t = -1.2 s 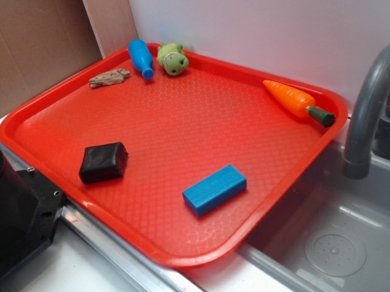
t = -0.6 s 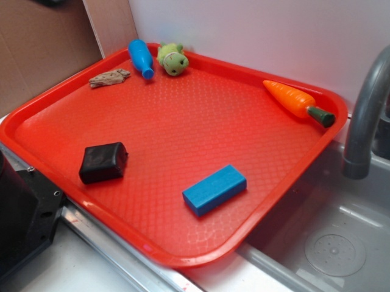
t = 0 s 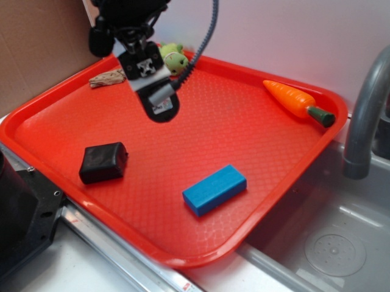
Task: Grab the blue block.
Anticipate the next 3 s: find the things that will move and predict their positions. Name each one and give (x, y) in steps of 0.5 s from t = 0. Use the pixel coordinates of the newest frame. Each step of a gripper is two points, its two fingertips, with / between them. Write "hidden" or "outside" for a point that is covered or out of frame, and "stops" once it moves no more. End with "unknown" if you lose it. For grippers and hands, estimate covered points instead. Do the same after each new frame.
blue rectangular block: (214, 190) (214, 190) (214, 190) (214, 190) (190, 168) (148, 125) (60, 17)
robot's right gripper: (154, 80)/(173, 104) (190, 124)/(210, 155) (209, 178)/(228, 212) (217, 182)/(237, 214) (205, 176)/(220, 201) (163, 120)/(179, 145) (72, 14)/(95, 26)

